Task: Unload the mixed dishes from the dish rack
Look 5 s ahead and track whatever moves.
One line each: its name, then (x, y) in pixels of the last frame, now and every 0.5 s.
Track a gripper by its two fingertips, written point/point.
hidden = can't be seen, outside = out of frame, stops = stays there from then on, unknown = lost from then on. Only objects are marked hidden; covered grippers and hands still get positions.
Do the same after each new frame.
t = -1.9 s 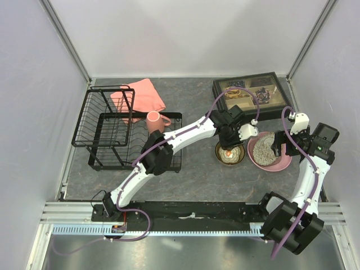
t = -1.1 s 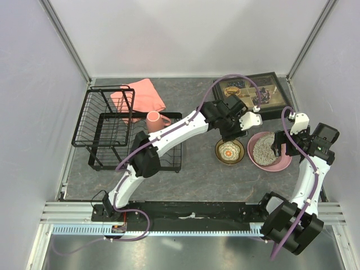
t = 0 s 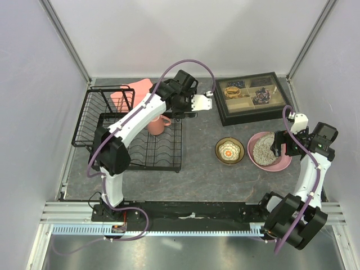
robot's left gripper: (181, 101)/(181, 116) (173, 111)/(171, 124) (170, 115)/(168, 127) (169, 120)/(168, 129) (169, 121)/(168, 127) (169, 122)/(168, 124) (167, 122)/(167, 124) (168, 121)/(168, 123) (169, 121)/(168, 123) (168, 116)/(168, 118) (166, 116)/(166, 118)

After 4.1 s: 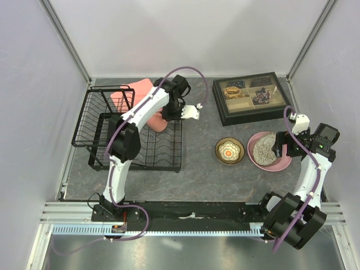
pink mug: (157, 121) (158, 122) (159, 122) (162, 119) (166, 117) (173, 117) (179, 119) (181, 121) (182, 123) (184, 125) (192, 126)
robot's left gripper: (169, 119)/(168, 121) (168, 116)/(167, 118) (166, 116)/(166, 118) (165, 113)/(165, 115) (169, 110)/(169, 112) (173, 109)/(173, 111) (178, 111)/(178, 113) (179, 115)/(179, 118) (180, 116)/(180, 118) (179, 118)/(179, 120) (179, 108)/(179, 117)
robot's right gripper: (273, 148)/(291, 145) (273, 148)/(291, 145) (271, 149)/(289, 146) (271, 140)/(288, 135) (252, 130)/(264, 123) (220, 120)/(232, 109) (203, 117)/(213, 106) (194, 121)/(203, 110) (187, 125)/(193, 116) (188, 121)/(189, 120) (195, 125)/(196, 124)

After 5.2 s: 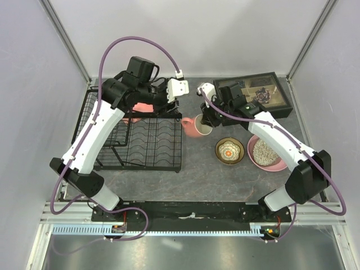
pink mug: (197, 126) (203, 127) (203, 135) (202, 143) (201, 146) (202, 146) (200, 148) (200, 150) stops
robot's left gripper: (177, 100)/(178, 112) (173, 105)/(175, 117) (166, 107)/(169, 119) (165, 109)/(168, 121) (164, 111)/(167, 123) (164, 111)/(166, 122) (163, 111)/(166, 123) (162, 113)/(165, 124) stops
robot's right gripper: (202, 122)/(203, 120) (208, 122)/(209, 121) (209, 129)/(210, 128) (209, 139)/(210, 137) (207, 141)/(208, 140) (208, 142)/(209, 141) (206, 143)/(207, 142) (206, 145)/(207, 144) (206, 146)/(206, 145) (205, 148)/(206, 146) (204, 149)/(207, 144)

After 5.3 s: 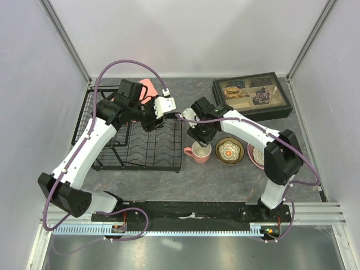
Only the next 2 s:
robot's left gripper: (161, 115)/(163, 126) (158, 111)/(162, 124) (142, 93)/(154, 109) (116, 82)/(136, 90) (110, 83)/(130, 88)
robot's right gripper: (202, 146)/(207, 138) (201, 133)/(210, 121) (219, 105)/(237, 92) (240, 88)/(263, 83) (244, 87)/(267, 84)

